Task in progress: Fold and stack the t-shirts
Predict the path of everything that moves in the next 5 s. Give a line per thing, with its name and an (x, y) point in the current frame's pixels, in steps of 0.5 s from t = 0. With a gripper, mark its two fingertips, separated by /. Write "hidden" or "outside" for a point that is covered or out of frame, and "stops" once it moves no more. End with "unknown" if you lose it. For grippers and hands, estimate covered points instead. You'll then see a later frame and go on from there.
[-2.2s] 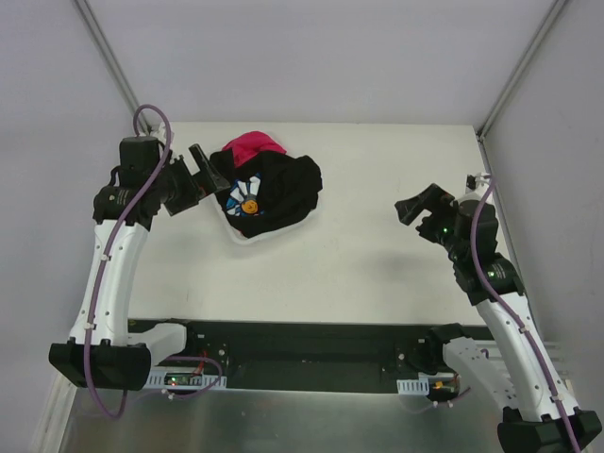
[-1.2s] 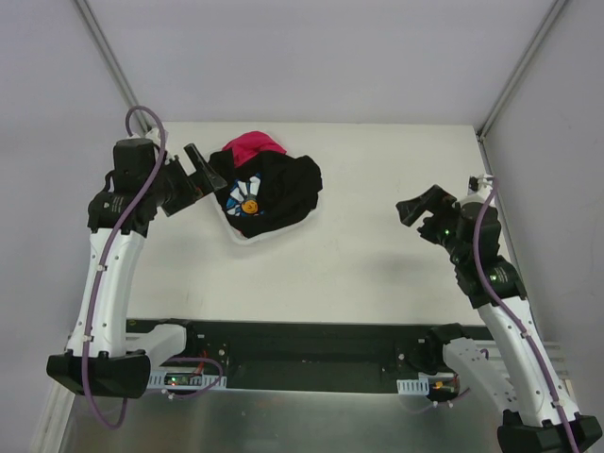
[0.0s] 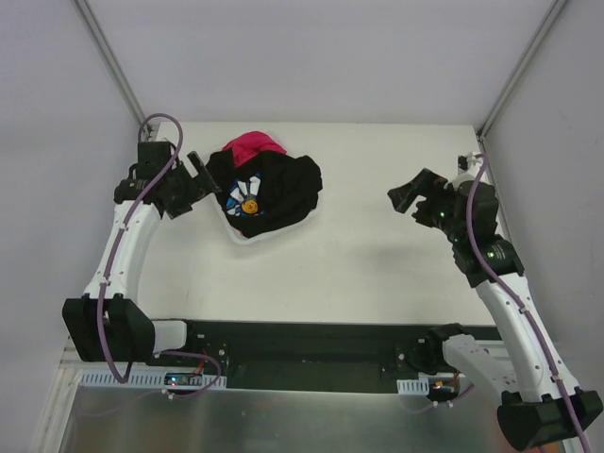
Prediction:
white plastic laundry basket: (263, 189) (263, 189) (263, 189) (263, 188) (261, 188) (238, 183) (206, 178) (177, 169) (163, 160) stops
black t-shirt with daisy print: (266, 191) (266, 191) (266, 191) (265, 190) (262, 190) (238, 187) (207, 181) (179, 173) (166, 163) stops
pink-red t-shirt: (254, 170) (254, 170) (254, 170) (253, 170) (253, 170) (233, 168) (207, 164) (182, 158) (165, 150) stops
robot's left gripper: (192, 206)/(219, 188) (203, 207)/(227, 190) (258, 160)/(286, 150) (338, 168)/(368, 163) (338, 199)/(367, 191) (302, 201)/(331, 192) (269, 194)/(298, 191) (237, 193)/(266, 192) (226, 167)/(254, 164) (229, 161)/(258, 157) (196, 190)/(229, 177)
robot's right gripper: (391, 192)/(417, 203) (387, 188)/(415, 196) (377, 191)/(402, 203) (420, 187)/(449, 205) (428, 206)/(460, 224) (419, 204)/(451, 219) (419, 203)/(450, 219) (420, 205)/(450, 222) (420, 204)/(450, 222) (419, 204)/(449, 221) (408, 192)/(437, 207)

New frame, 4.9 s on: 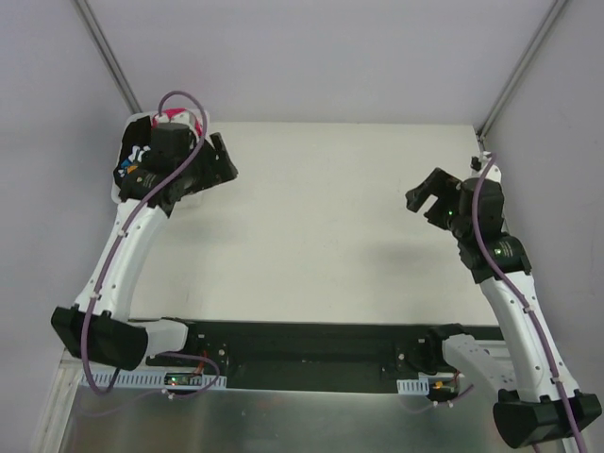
black t-shirt with daisy print: (165, 160) (165, 160) (165, 160) (164, 151) (164, 151) (164, 151) (164, 151) (163, 150) (157, 103) (147, 117) (160, 110)
robot's left gripper: (202, 180)/(236, 169) (171, 223)/(196, 198) (177, 205)/(200, 183) (175, 191)/(199, 173) (142, 170)/(173, 149) (122, 157)/(155, 138) (142, 161)/(168, 146) (157, 149)/(158, 148) (126, 87)/(128, 86) (107, 76)/(109, 75) (140, 70)/(142, 69)
robot's right gripper: (409, 193)/(439, 208) (402, 211)/(430, 225) (404, 211)/(432, 225) (402, 199)/(431, 213) (396, 186)/(425, 197) (394, 186)/(423, 197) (402, 193)/(432, 206) (404, 189)/(434, 202) (398, 188)/(428, 200) (390, 189)/(419, 200) (389, 179)/(418, 190)

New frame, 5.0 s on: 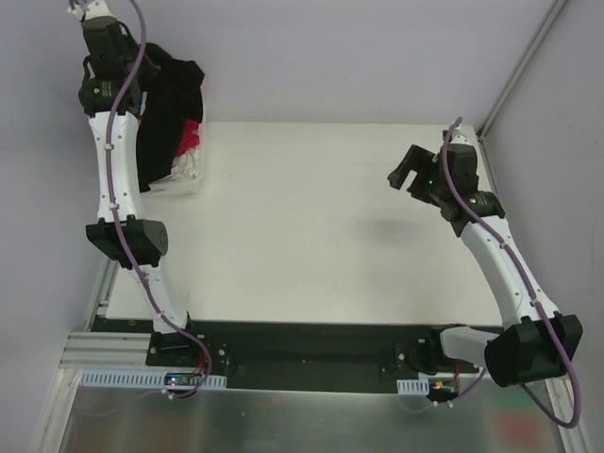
black t-shirt with daisy print: (160, 109) (254, 176) (330, 228) (330, 224) (327, 221) (327, 221) (327, 221) (322, 227) (306, 245) (299, 251) (299, 251)
robot's left gripper: (148, 63)/(150, 62) (285, 92)/(287, 92) (347, 225)/(349, 226) (344, 216)/(345, 217) (322, 196)/(354, 204) (251, 200)/(284, 193) (275, 205)/(298, 199) (286, 210)/(288, 209) (262, 252)/(263, 251) (225, 214)/(256, 200) (230, 232)/(252, 223)
robot's right gripper: (391, 177)/(420, 189) (443, 180)/(473, 201) (433, 212)/(462, 231) (414, 215)/(441, 230) (408, 216)/(433, 231) (365, 228)/(389, 244) (345, 197)/(367, 216) (342, 187)/(349, 192) (326, 151)/(326, 151) (319, 202)/(342, 208) (297, 207)/(311, 210)

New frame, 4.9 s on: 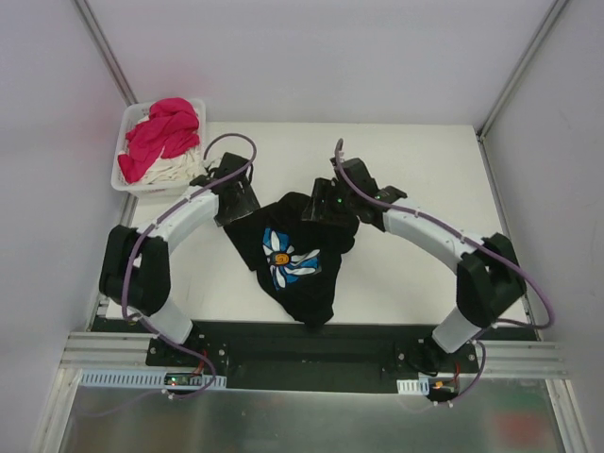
black t-shirt with daisy print: (299, 251) (299, 251) (292, 243) (302, 223) (299, 173) (291, 148) (290, 167) (297, 211) (318, 213) (320, 229) (321, 236)
robot's left gripper: (230, 219)/(253, 210) (230, 243)/(245, 236) (227, 244)/(228, 243) (198, 242)/(199, 241) (148, 139)/(149, 139) (114, 72)/(116, 71) (144, 72)/(146, 72) (234, 137)/(235, 136) (250, 172)/(251, 172) (241, 234)/(242, 233) (241, 259)/(242, 259)
robot's right gripper: (303, 217)/(321, 220) (302, 203)/(303, 203) (328, 161)/(328, 161) (387, 123)/(387, 123) (425, 84)/(425, 84) (468, 66)/(468, 66) (464, 99)/(464, 99) (411, 192)/(411, 192) (424, 152)/(424, 152) (406, 281)/(406, 281) (404, 222)/(428, 236)

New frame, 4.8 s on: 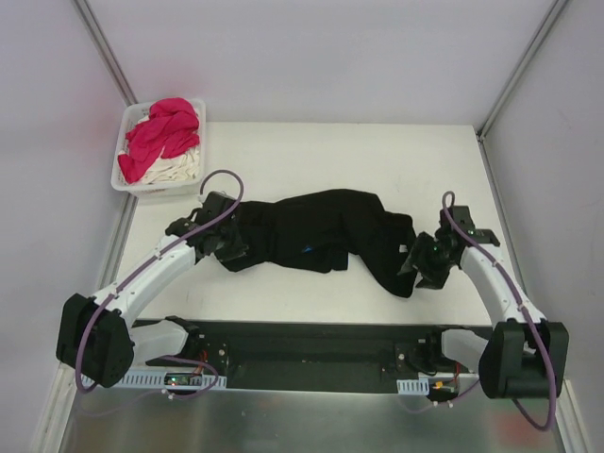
robot's left gripper: (243, 253)/(244, 252) (236, 266)/(237, 265) (228, 261)/(229, 261) (225, 260)/(226, 259) (219, 250)/(220, 250) (219, 244)/(220, 244) (218, 242)/(219, 242) (217, 243)/(218, 243) (215, 246)/(216, 246) (208, 235)/(209, 234) (207, 235)/(208, 235)
robot's right gripper: (400, 273)/(417, 285) (388, 169)/(407, 179) (370, 175)/(386, 181) (374, 202)/(376, 203) (386, 174)/(386, 174) (377, 290)/(394, 299) (383, 246)/(399, 253) (376, 263)/(389, 269) (379, 263)/(382, 265) (383, 245)/(383, 245) (371, 233)/(371, 233)

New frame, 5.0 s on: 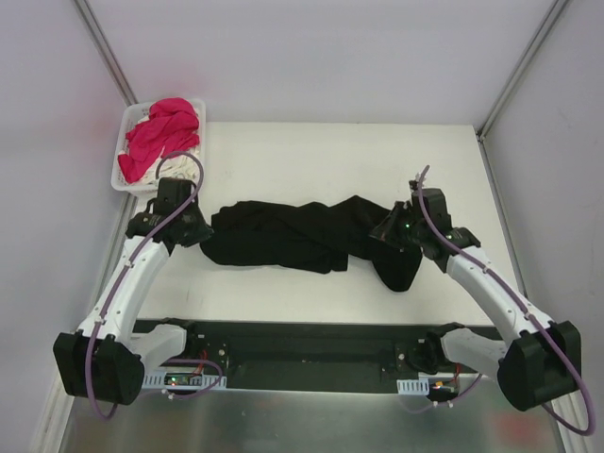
black t-shirt with daisy print: (314, 237) (314, 237) (313, 236) (305, 218) (299, 208) (300, 226) (302, 244) stops
robot's left gripper: (207, 235)/(208, 235) (205, 239)/(206, 239) (204, 239)/(205, 239) (196, 226)/(197, 226) (161, 108)/(162, 107) (244, 232)/(245, 232) (230, 273)/(259, 268) (209, 271)/(234, 257) (207, 294)/(223, 275) (224, 280)/(226, 278) (246, 222)/(247, 221)
robot's right gripper: (372, 234)/(372, 234) (355, 250)/(365, 253) (359, 247)/(366, 249) (381, 219)/(381, 219) (417, 146)/(417, 146) (406, 222)/(406, 222) (399, 242)/(399, 242) (398, 241)/(398, 241) (396, 242)/(396, 242) stops

